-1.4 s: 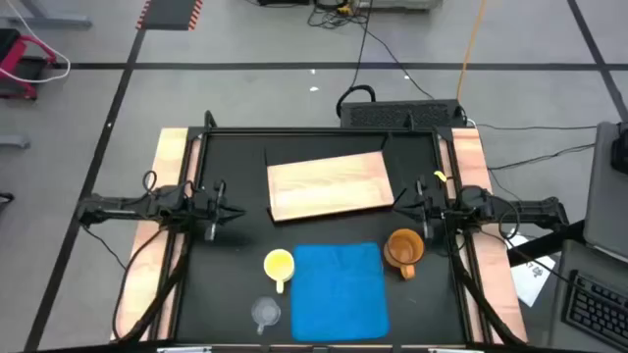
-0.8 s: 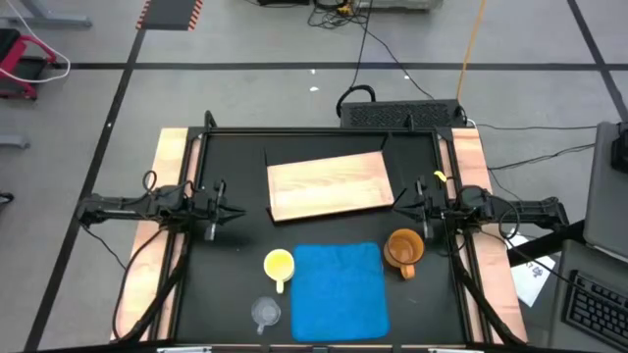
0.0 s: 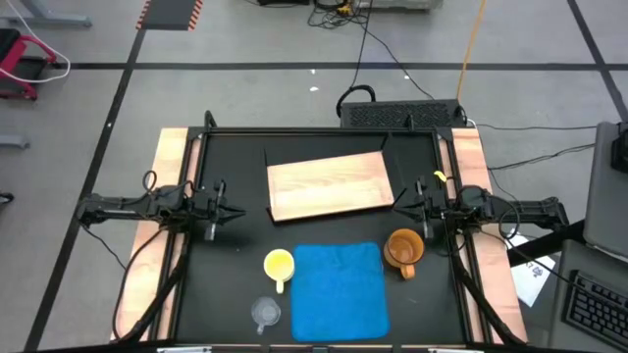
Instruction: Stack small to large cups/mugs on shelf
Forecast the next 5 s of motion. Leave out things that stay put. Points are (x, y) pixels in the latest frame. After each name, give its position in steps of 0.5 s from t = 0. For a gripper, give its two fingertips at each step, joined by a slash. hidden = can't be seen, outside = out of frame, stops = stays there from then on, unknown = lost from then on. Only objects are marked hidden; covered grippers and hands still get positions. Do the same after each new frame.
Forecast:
right gripper: (394, 210)/(394, 208) (394, 210)/(394, 208) (394, 210)/(394, 208) (394, 210)/(394, 208) (394, 210)/(394, 208) (394, 210)/(394, 208) (394, 210)/(394, 208) (400, 204)/(400, 202) (404, 209)/(404, 202) (408, 217)/(407, 205) (411, 225)/(412, 209)

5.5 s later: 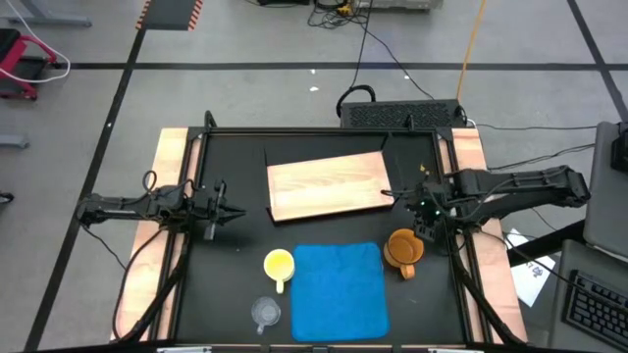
brown mug: (403, 250) (403, 250) (403, 250) (403, 249) (401, 248) (397, 245) (393, 243) (380, 236) (364, 217) (345, 194) (324, 183)
right gripper: (414, 231)/(414, 216) (412, 236)/(413, 221) (411, 240)/(412, 225) (410, 239)/(412, 230) (408, 236)/(409, 231) (404, 234)/(406, 229) (401, 231)/(403, 226) (388, 223)/(390, 218) (372, 204)/(374, 199) (353, 182)/(355, 177) (332, 172)/(334, 167)

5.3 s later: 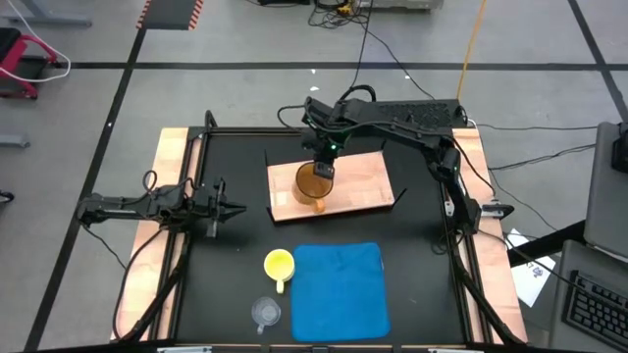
right gripper: (321, 174)/(323, 169) (320, 171)/(322, 166) (323, 172)/(325, 167) (324, 174)/(326, 169) (324, 174)/(326, 167) (323, 173)/(327, 163) (323, 173)/(327, 160) (336, 160)/(337, 148) (360, 176)/(358, 169) (373, 198)/(372, 195) (377, 209)/(377, 207)

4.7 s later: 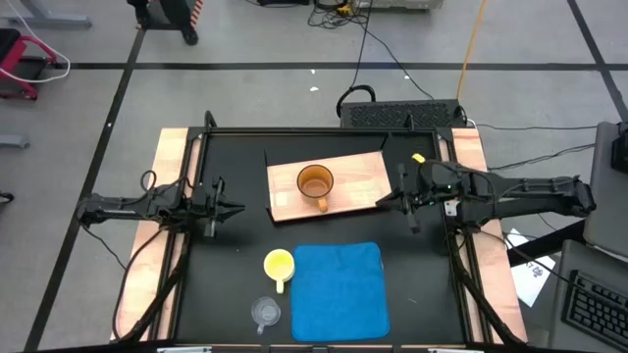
left gripper: (245, 208)/(245, 206) (245, 207)/(245, 205) (239, 200)/(239, 198) (253, 188)/(251, 177) (279, 178)/(276, 164) (306, 171)/(304, 158) (314, 174)/(315, 159) (317, 176)/(320, 161) (318, 177)/(320, 163) stops
right gripper: (376, 205)/(376, 203) (377, 212)/(377, 210) (379, 215)/(379, 213) (380, 215)/(380, 213) (380, 215)/(380, 213) (380, 215)/(380, 213) (384, 218)/(385, 213) (382, 220)/(390, 210) (392, 231)/(399, 201) (401, 218)/(404, 205) (403, 206)/(404, 202)

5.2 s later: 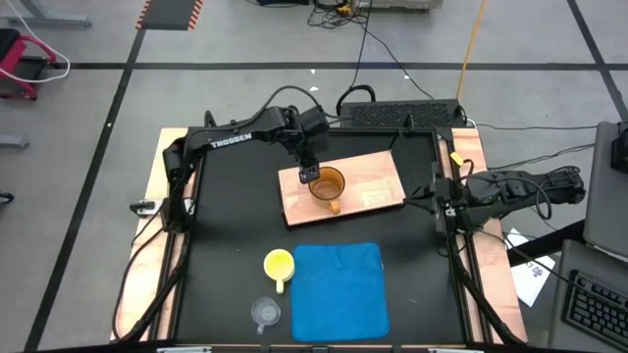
left gripper: (317, 179)/(314, 166) (317, 181)/(313, 168) (318, 183)/(314, 171) (316, 181)/(313, 172) (313, 181)/(311, 176) stops

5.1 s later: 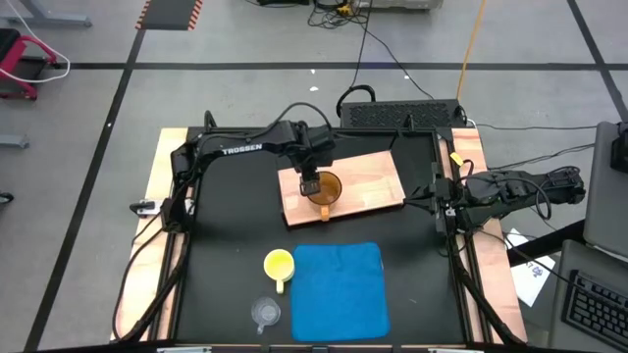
brown mug: (324, 192) (321, 191) (318, 190) (315, 188) (313, 188) (311, 188) (311, 189) stops
left gripper: (314, 186)/(307, 176) (313, 184)/(307, 175) (311, 181)/(307, 174) (310, 178)/(307, 173) (308, 178)/(305, 174) (306, 179)/(303, 175) (307, 181)/(304, 176) (309, 185)/(306, 180) (311, 187)/(305, 179) (305, 184)/(301, 174) (300, 180)/(296, 168)

